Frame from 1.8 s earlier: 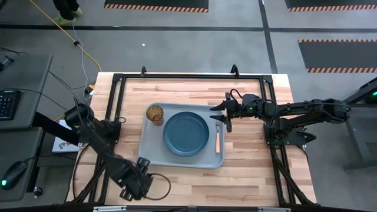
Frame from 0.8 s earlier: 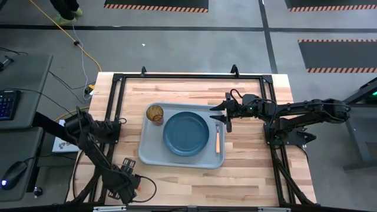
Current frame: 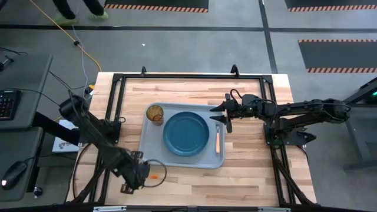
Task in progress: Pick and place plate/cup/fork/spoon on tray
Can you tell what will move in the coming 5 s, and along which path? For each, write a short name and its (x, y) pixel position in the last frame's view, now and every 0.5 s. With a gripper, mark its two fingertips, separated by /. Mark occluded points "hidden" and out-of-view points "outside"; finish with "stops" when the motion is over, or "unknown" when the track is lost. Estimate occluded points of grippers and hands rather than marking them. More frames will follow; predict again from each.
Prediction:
orange-handled spoon: (143, 175) (179, 140) (192, 113) (197, 102) (198, 102) (199, 101) (199, 101) (199, 100) (204, 99) (207, 97) (208, 98)
robot's left gripper: (138, 176)/(138, 176) (181, 135)/(181, 135) (197, 101)/(197, 101) (200, 100)/(200, 100) (200, 100)/(200, 100) (202, 99)/(202, 99) (201, 98)/(201, 98) (201, 98)/(201, 98) (209, 100)/(209, 100) stops
robot's right gripper: (210, 117)/(210, 111) (210, 124)/(209, 118) (209, 113)/(210, 107) (209, 109)/(211, 103) (210, 108)/(211, 102) (210, 106)/(212, 100) (210, 106)/(212, 100) (210, 105)/(212, 99) (205, 103)/(208, 97) (206, 106)/(209, 99) (209, 99)/(214, 94)

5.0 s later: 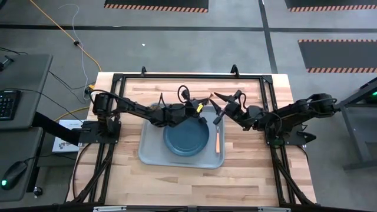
orange-handled spoon: (208, 98) (210, 99) (213, 99) (221, 98) (222, 92) (209, 85) (207, 88) (207, 91) (205, 91) (202, 89) (200, 86)
robot's left gripper: (208, 98)/(208, 98) (209, 98)/(209, 98) (206, 98)/(208, 101) (200, 95)/(203, 103) (199, 91)/(200, 97) (202, 95)/(201, 102) (198, 92)/(198, 98) (198, 92)/(199, 99) (198, 94)/(198, 95) (196, 91)/(196, 91) (186, 85)/(186, 85)
robot's right gripper: (209, 99)/(214, 94) (211, 96)/(213, 93) (217, 92)/(217, 92) (222, 99)/(222, 99) (234, 89)/(234, 89) (221, 84)/(221, 84) (217, 88)/(217, 88) (216, 91)/(216, 91) (215, 91)/(215, 91) (214, 88)/(215, 87) (217, 96)/(222, 88)

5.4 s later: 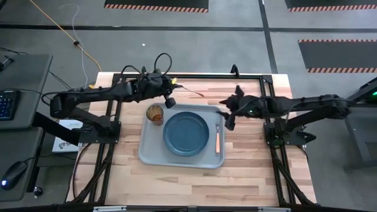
orange-handled spoon: (190, 91) (200, 94) (203, 95) (203, 94) (204, 94) (205, 94) (207, 98) (209, 101) (209, 103) (208, 105) (207, 105)
robot's left gripper: (177, 85)/(177, 85) (188, 88)/(188, 88) (193, 91)/(193, 91) (192, 92)/(192, 92) (187, 84)/(189, 88) (188, 91)/(190, 99) (202, 99)/(203, 106) (208, 106)/(209, 114) (212, 109)/(212, 117) (212, 111)/(212, 112) (209, 109)/(209, 109)
robot's right gripper: (217, 111)/(220, 103) (204, 103)/(207, 95) (202, 102)/(205, 94) (203, 98)/(203, 97) (209, 97)/(209, 97) (209, 102)/(209, 102) (208, 101)/(208, 101) (208, 102)/(208, 102) (207, 103)/(207, 103) stops

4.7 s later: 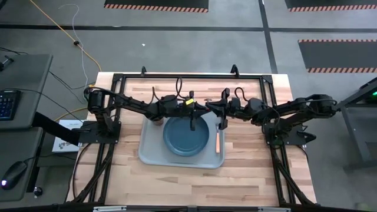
orange-handled spoon: (208, 106) (206, 104) (207, 109) (211, 109) (216, 106) (219, 125) (216, 131) (213, 136) (210, 141) stops
robot's left gripper: (211, 111)/(211, 111) (208, 107)/(208, 107) (206, 116)/(206, 116) (206, 117)/(206, 117) (204, 115)/(204, 117) (187, 97)/(188, 103) (181, 97)/(181, 103) stops
robot's right gripper: (206, 104)/(206, 104) (204, 106)/(206, 99) (210, 106)/(212, 98) (212, 102)/(214, 97) (216, 95)/(216, 95) (221, 113)/(221, 113) (220, 122)/(220, 122) (212, 129)/(212, 129) (212, 130)/(212, 130) (211, 129)/(213, 128) (210, 129)/(213, 127)

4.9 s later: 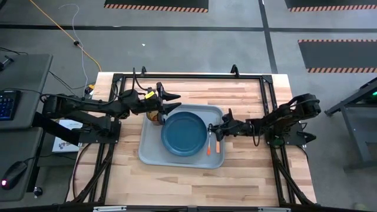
robot's left gripper: (181, 97)/(182, 103) (181, 99)/(182, 105) (165, 97)/(165, 104) (167, 108)/(167, 109) (156, 110)/(156, 110) (153, 116)/(153, 116) (152, 116)/(152, 116) (152, 116)/(152, 116) (151, 119)/(151, 119) stops
robot's right gripper: (210, 129)/(213, 127) (212, 125)/(214, 123) (224, 109)/(225, 105) (231, 100)/(231, 100) (229, 103)/(229, 103) (235, 107)/(235, 107) (240, 108)/(240, 108) (236, 119)/(236, 119) (235, 120)/(235, 120) (234, 121)/(234, 121) (238, 118)/(238, 118)

